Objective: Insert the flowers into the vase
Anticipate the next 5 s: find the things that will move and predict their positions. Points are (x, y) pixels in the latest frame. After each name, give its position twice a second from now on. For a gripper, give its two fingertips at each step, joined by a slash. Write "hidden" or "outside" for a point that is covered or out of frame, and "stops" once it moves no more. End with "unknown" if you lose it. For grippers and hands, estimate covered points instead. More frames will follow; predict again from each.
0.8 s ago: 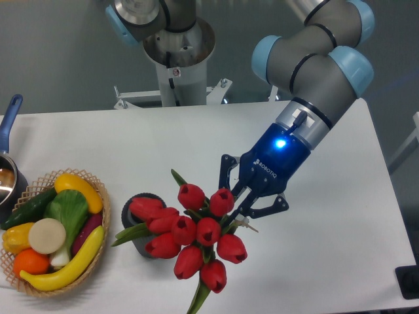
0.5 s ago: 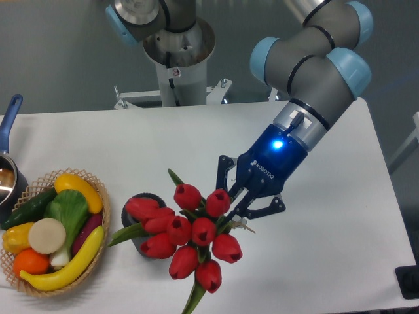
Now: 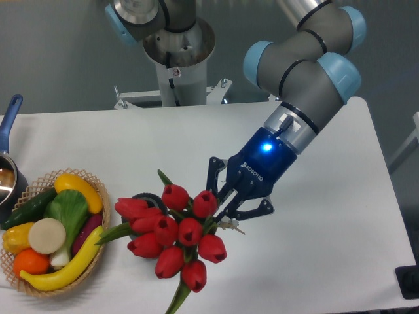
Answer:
bouquet of red tulips: (178, 234) (153, 230) (115, 196) (105, 158) (108, 172) (111, 184) (114, 195) (117, 201) (117, 204) (118, 207) (122, 208)
gripper: (208, 226)/(207, 225) (188, 228)/(187, 227) (145, 207)/(144, 206) (123, 176)/(122, 175) (124, 187)/(124, 186) (128, 195)/(128, 194) (131, 202)/(130, 201) (133, 208)/(132, 206) (134, 210)/(133, 209) (139, 217)/(132, 205) (151, 225)/(132, 191)

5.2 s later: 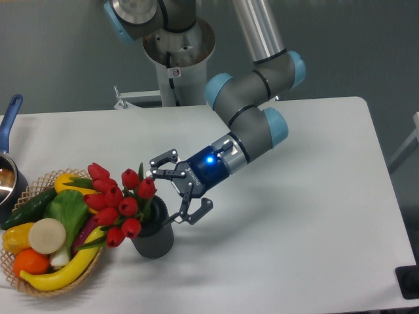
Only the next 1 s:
gripper: (162, 223)/(139, 188) (199, 217)/(172, 186) (260, 194)/(224, 171)

